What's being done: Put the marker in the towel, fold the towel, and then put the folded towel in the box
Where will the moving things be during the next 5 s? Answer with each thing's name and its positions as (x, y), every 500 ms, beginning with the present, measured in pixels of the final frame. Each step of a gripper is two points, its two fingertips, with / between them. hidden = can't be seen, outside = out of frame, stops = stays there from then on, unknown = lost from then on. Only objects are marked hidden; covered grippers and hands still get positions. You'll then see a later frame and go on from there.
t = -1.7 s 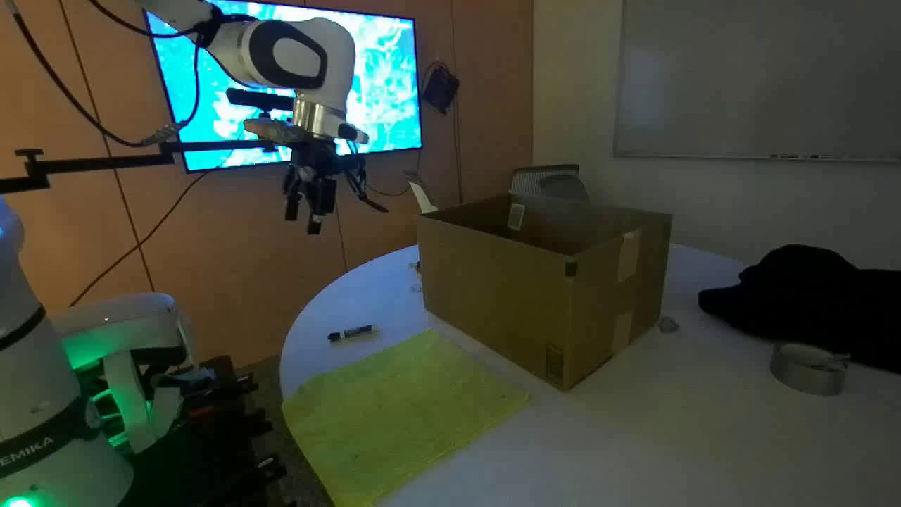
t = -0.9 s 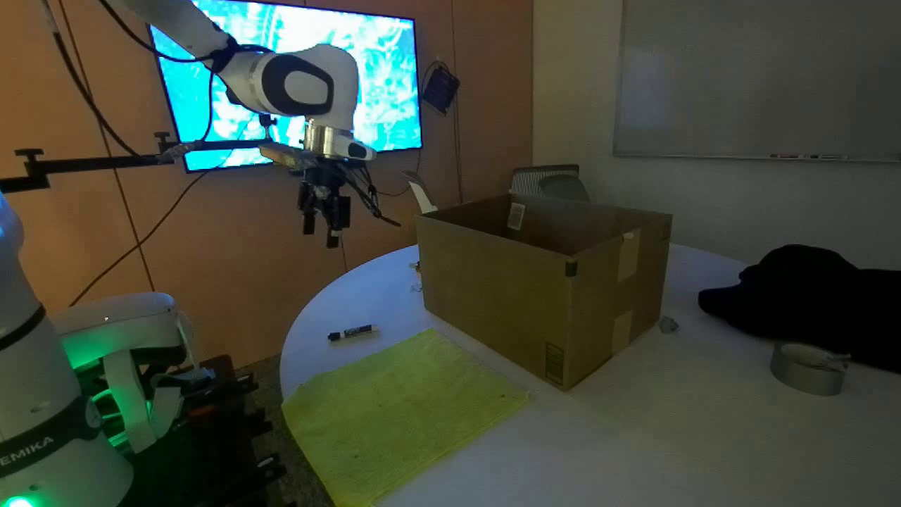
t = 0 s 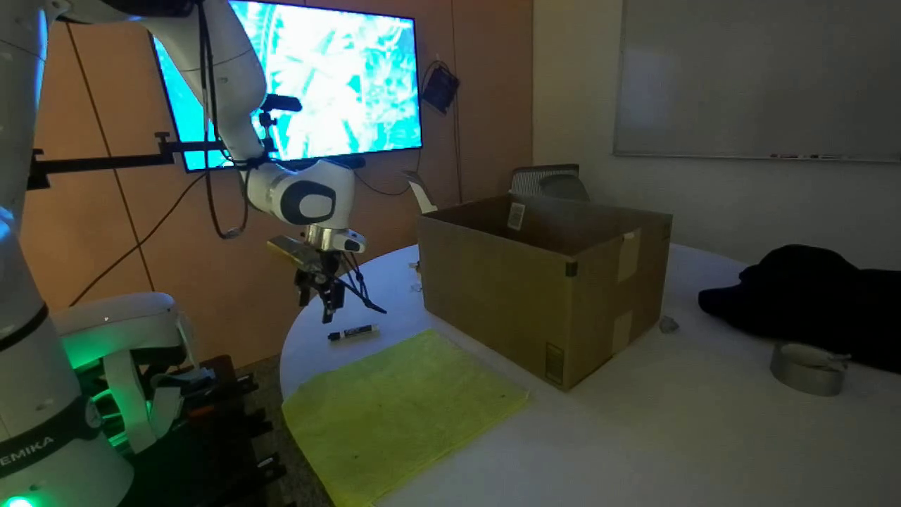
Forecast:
black and white marker: (352, 332) (352, 332) (351, 331) (350, 330) (349, 328) (369, 330) (392, 339) (408, 360) (414, 381) (413, 379) (405, 363)
gripper: (327, 321)/(305, 306) (337, 330)/(315, 316) (354, 336)/(335, 324) (353, 336)/(341, 329) (344, 334)/(340, 332) (356, 334)/(352, 331) (385, 346)/(383, 343) (405, 370)/(404, 367) (406, 399)/(405, 396) (406, 397)/(405, 393) (395, 368)/(393, 365)

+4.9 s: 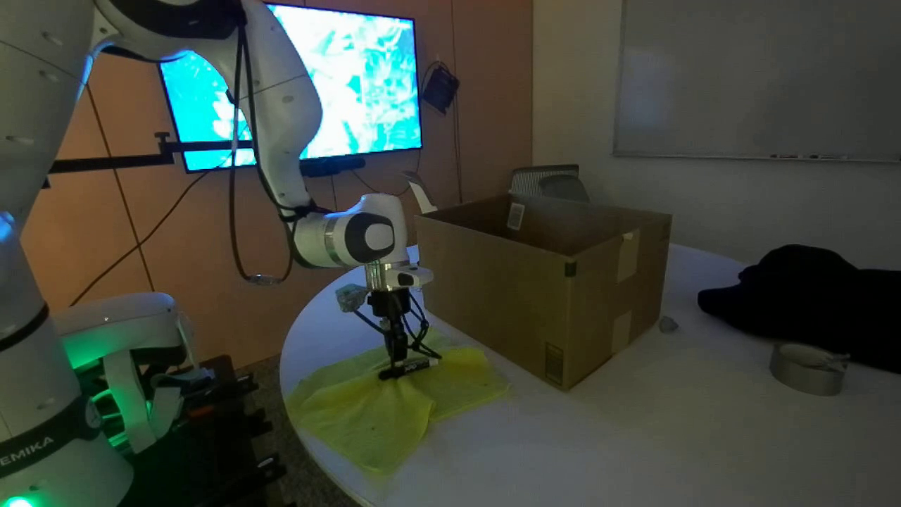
black and white marker: (408, 366) (395, 356) (382, 345) (380, 344) (380, 344) (380, 344) (380, 344) (380, 344) (380, 344) (380, 344) hidden
yellow towel: (391, 400) (379, 385) (368, 371) (366, 369) (366, 369) (366, 369) (366, 369) (365, 368) (366, 366) (372, 368) (374, 374)
gripper: (399, 376)/(397, 373) (384, 359)/(382, 356) (378, 361)/(370, 351) (362, 334)/(351, 325) (340, 328)/(325, 319) (341, 344)/(324, 334) (342, 345)/(331, 336) (338, 342)/(336, 341) (346, 339)/(346, 339) (373, 337)/(373, 337) (392, 358)/(392, 358)

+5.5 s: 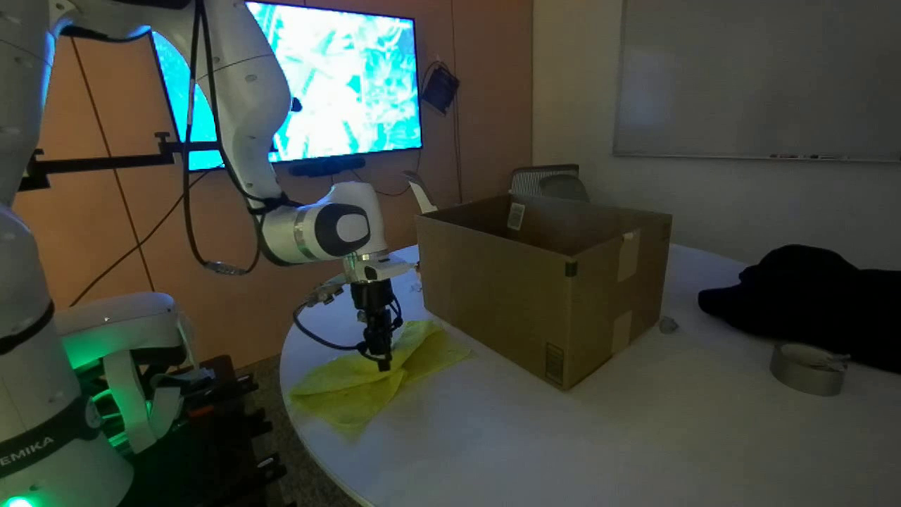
yellow towel: (374, 376) (374, 376) (374, 376) (374, 376) (376, 375) (381, 372) (388, 366) (397, 354) (408, 343) (415, 335) (416, 337)
gripper: (386, 369)/(388, 363) (368, 364)/(372, 348) (333, 386)/(330, 365) (325, 408)/(311, 386) (336, 415)/(317, 393) (342, 419)/(325, 403) (339, 405)/(336, 402) (353, 365)/(352, 365) (372, 322)/(372, 321) (398, 296)/(398, 296) (401, 315)/(401, 314)

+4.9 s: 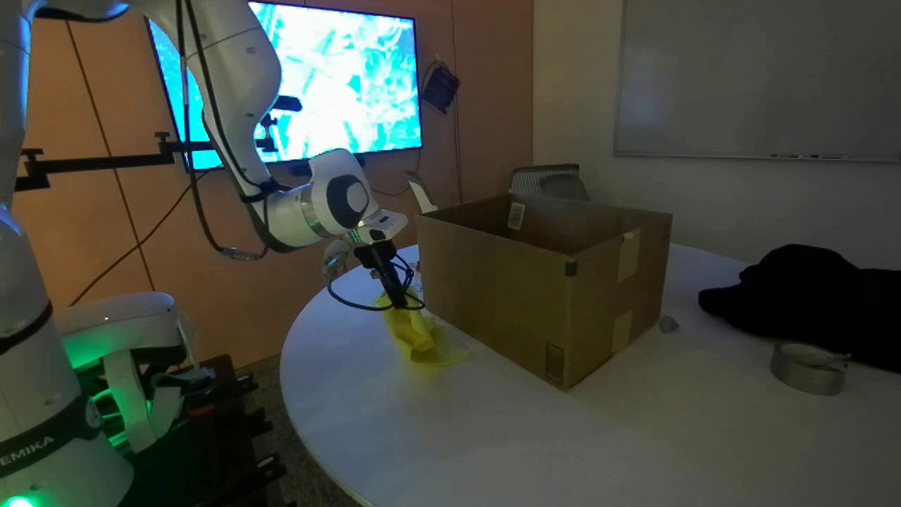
yellow towel: (417, 335) (415, 342) (414, 349) (412, 353) (412, 353) (412, 355) (413, 357) (410, 356) (389, 348) (373, 320) (390, 286)
gripper: (404, 309)/(404, 308) (396, 328)/(394, 319) (401, 325)/(397, 308) (391, 326)/(376, 313) (409, 326)/(389, 315) (416, 330)/(395, 320) (420, 352)/(398, 340) (417, 354)/(402, 346) (400, 348)/(398, 347) (375, 318)/(374, 317) (397, 258)/(396, 258)

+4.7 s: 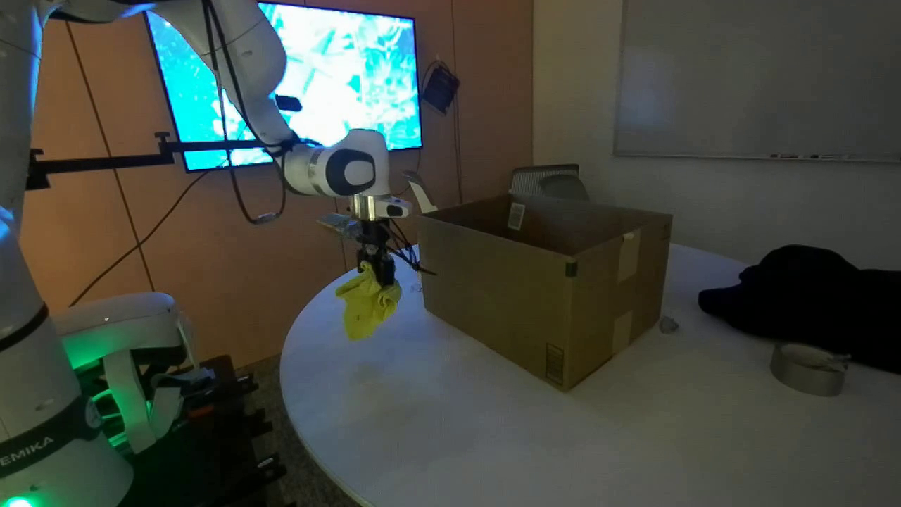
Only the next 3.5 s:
yellow towel: (367, 300) (409, 274) (451, 248) (485, 240) (497, 255) hidden hidden hidden
gripper: (379, 293)/(378, 292) (418, 231)/(417, 230) (468, 203)/(468, 202) (493, 239)/(492, 238) (497, 237)/(491, 230) (493, 200)/(484, 193) (446, 194)/(432, 191) (382, 220)/(366, 213)

